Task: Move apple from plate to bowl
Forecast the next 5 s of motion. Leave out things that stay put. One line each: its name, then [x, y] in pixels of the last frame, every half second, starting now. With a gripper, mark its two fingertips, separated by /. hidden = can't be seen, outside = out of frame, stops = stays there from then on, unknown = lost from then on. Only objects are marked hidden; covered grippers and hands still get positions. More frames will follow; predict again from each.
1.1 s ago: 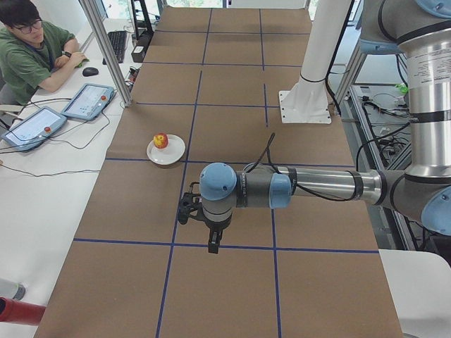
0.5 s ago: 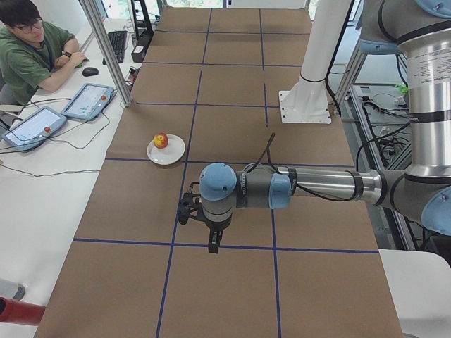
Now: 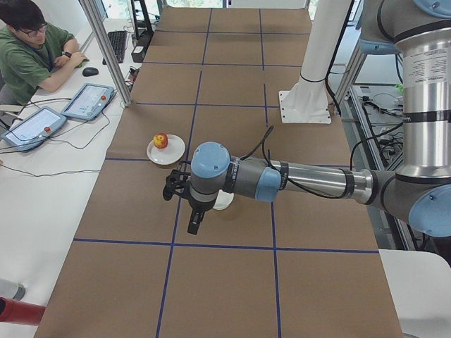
red and yellow apple: [161, 141] [161, 141] [161, 141] [161, 141] [161, 141] [161, 141] [161, 141] [165, 140] [170, 139] [180, 148] [196, 167]
black robot gripper: [192, 234]/[195, 229] [176, 198]/[179, 193] [161, 163]/[163, 156] [154, 146]/[156, 139] [155, 146]/[157, 139] [157, 147]/[159, 139] [160, 148]/[161, 139] [164, 147]/[166, 139] [169, 146]/[171, 138] [180, 156]/[182, 147] [196, 176]/[198, 167]

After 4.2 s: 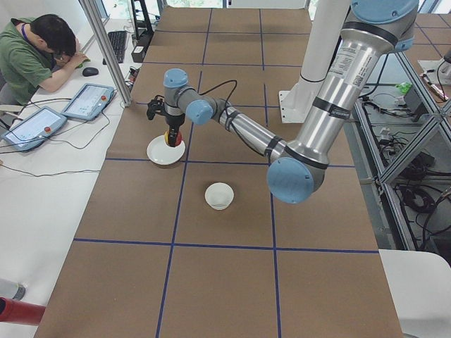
red and yellow apple: [173, 138] [188, 157] [203, 177] [215, 191] [217, 191] [219, 192] [221, 193] [224, 196] hidden hidden hidden
black robot gripper: [172, 146]/[174, 137] [188, 166]/[190, 157] [204, 186]/[206, 176] [217, 202]/[218, 191] [219, 202]/[220, 191] [220, 203]/[222, 192] [221, 203]/[223, 192] [221, 202]/[223, 190] [215, 221]/[217, 211] [208, 243]/[210, 235] [205, 256]/[208, 249]

